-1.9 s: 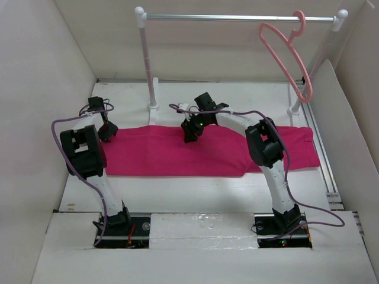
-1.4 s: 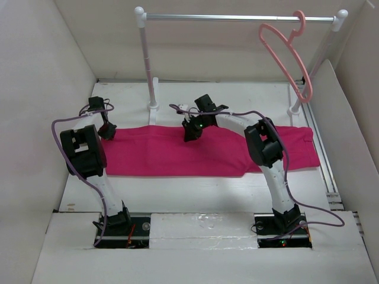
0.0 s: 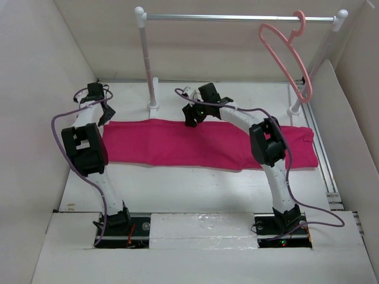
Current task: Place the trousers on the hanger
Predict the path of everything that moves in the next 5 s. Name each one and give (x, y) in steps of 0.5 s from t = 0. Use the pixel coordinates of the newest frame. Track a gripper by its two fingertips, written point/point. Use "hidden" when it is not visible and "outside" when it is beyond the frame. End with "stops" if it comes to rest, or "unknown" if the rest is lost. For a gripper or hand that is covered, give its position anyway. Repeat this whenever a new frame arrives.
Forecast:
magenta trousers: (207, 144) (207, 144) (205, 157) (204, 161) (204, 161) (203, 156) (203, 151) stops
robot's left gripper: (97, 130)/(108, 119) (135, 144)/(143, 136) (112, 160)/(119, 150) (142, 132)/(144, 131) (158, 153)/(160, 152) (142, 155)/(144, 154) (140, 150)/(141, 149) (199, 154)/(200, 155) (190, 153)/(194, 154) (182, 155)/(186, 155) (186, 163)/(188, 163)
robot's right gripper: (186, 125)/(192, 118) (216, 139)/(216, 139) (214, 168)/(216, 166) (222, 143)/(224, 141) (220, 149)/(220, 149) (221, 135)/(221, 135) (218, 134)/(229, 127) (279, 149)/(285, 151) (306, 161)/(318, 178) (303, 166)/(305, 173) (299, 130)/(299, 131)

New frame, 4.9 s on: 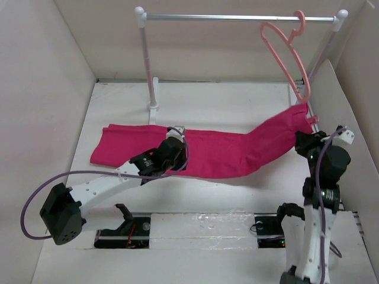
magenta trousers: (205, 150) (201, 148) (198, 147) (188, 154) (173, 162) (173, 163) stops
pink plastic hanger: (288, 57) (288, 56) (285, 54) (284, 55) (288, 61) (288, 60) (288, 58) (289, 55) (297, 53) (297, 54) (294, 56)
robot's left gripper: (184, 161)/(187, 161) (202, 179)/(203, 179) (231, 182)/(232, 182) (183, 146)/(191, 145) (111, 113)/(119, 106) (142, 139)/(158, 132) (125, 157)/(140, 145) (134, 150)/(136, 148) (124, 142)/(125, 141) (133, 149)/(140, 145) (133, 145)/(134, 145)
robot's right gripper: (300, 132)/(301, 132) (281, 123)/(282, 123) (249, 97)/(250, 97) (212, 102)/(213, 101) (128, 169)/(135, 156) (183, 161)/(183, 161) (216, 169)/(223, 163) (223, 174)/(226, 171) (229, 172)/(231, 170) (228, 175)/(229, 173) (233, 175)/(233, 175)

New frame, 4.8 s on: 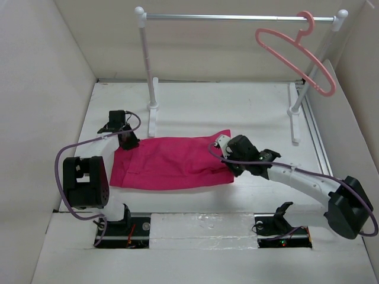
pink plastic hanger: (297, 55) (291, 57) (292, 56) (292, 56) (292, 56) (292, 56) (287, 49) (288, 59) (280, 71) (264, 104) (260, 128)
robot's left gripper: (137, 145)/(138, 145) (128, 143)/(129, 142) (179, 138)/(181, 138) (180, 170)/(182, 170) (190, 137)/(192, 137) (187, 149)/(195, 149) (187, 149)/(196, 150) (201, 125)/(213, 126) (217, 117)/(228, 117) (247, 113)/(261, 114) (252, 124)/(264, 123)
robot's right gripper: (230, 168)/(230, 168) (233, 183)/(235, 181) (225, 170)/(225, 170) (221, 172)/(226, 169) (293, 46)/(312, 38) (308, 69)/(329, 62) (299, 74)/(300, 73) (300, 84)/(300, 84) (290, 95)/(291, 95) (272, 129)/(272, 129) (263, 145)/(264, 145)

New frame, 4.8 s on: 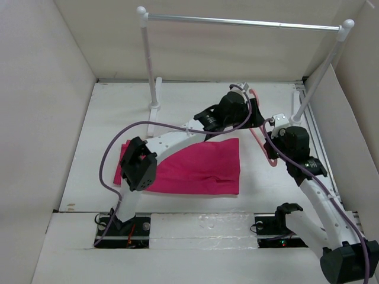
magenta trousers: (178, 167) (178, 167) (178, 167) (178, 167) (178, 167) (178, 167) (192, 163) (203, 159) (206, 160) stops
pink plastic hanger: (261, 126) (257, 133) (250, 151) (247, 164) (240, 167) (232, 163) (218, 159) (207, 160) (203, 161) (201, 161) (207, 159)
robot's left gripper: (251, 122)/(264, 121) (259, 123)/(261, 122) (242, 149)/(244, 148) (237, 157)/(239, 156) (233, 164)/(235, 164) (223, 164)/(224, 164) (212, 157)/(214, 156) (197, 162)/(199, 162) (197, 158)/(198, 158) (193, 162)/(194, 162) (204, 149)/(206, 149)
robot's right gripper: (264, 144)/(265, 144) (261, 149)/(264, 148) (259, 151)/(259, 151) (241, 162)/(245, 159) (237, 165)/(246, 162) (234, 167)/(234, 167) (244, 158)/(244, 158) (260, 147)/(260, 147) (260, 157)/(260, 157) (266, 156)/(266, 156) (258, 151)/(268, 149)

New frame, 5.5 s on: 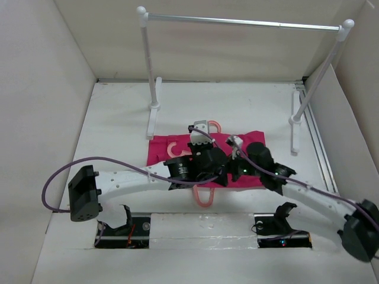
magenta trousers: (208, 160) (208, 160) (208, 160) (208, 160) (208, 160) (207, 160) (202, 155) (211, 140) (239, 105) (274, 90) (285, 88)
pink plastic hanger: (198, 161) (200, 162) (200, 162) (200, 162) (200, 162) (198, 160) (195, 149) (213, 127) (247, 90) (285, 69) (298, 62)
robot's left gripper: (208, 142)/(210, 141) (177, 132)/(179, 131) (170, 144)/(171, 144) (168, 146)/(170, 145) (154, 139)/(158, 138) (148, 136)/(152, 136) (148, 137)/(153, 136) (163, 131)/(169, 131) (173, 127)/(179, 127) (174, 135)/(179, 135) (176, 137)/(182, 137)
robot's right gripper: (209, 178)/(218, 170) (183, 169)/(195, 164) (183, 175)/(193, 172) (184, 175)/(194, 173) (189, 175)/(199, 173) (192, 177)/(194, 176) (189, 165)/(192, 164) (209, 133)/(211, 134) (243, 89)/(244, 90) (286, 67)/(286, 69) (295, 64)/(294, 66)

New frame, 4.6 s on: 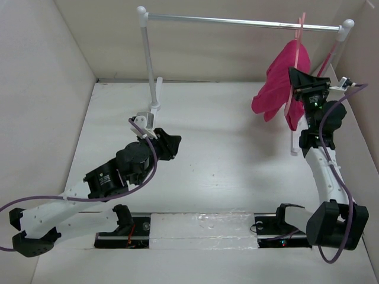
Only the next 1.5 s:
magenta trousers: (284, 86) (283, 89) (278, 91) (279, 89)
robot's left gripper: (175, 136)/(180, 136) (176, 138)/(181, 138) (175, 138)/(193, 139) (194, 139)/(216, 145)
robot's right gripper: (292, 66)/(292, 68) (295, 64)/(295, 66) (317, 65)/(325, 73) (333, 111)/(333, 111)

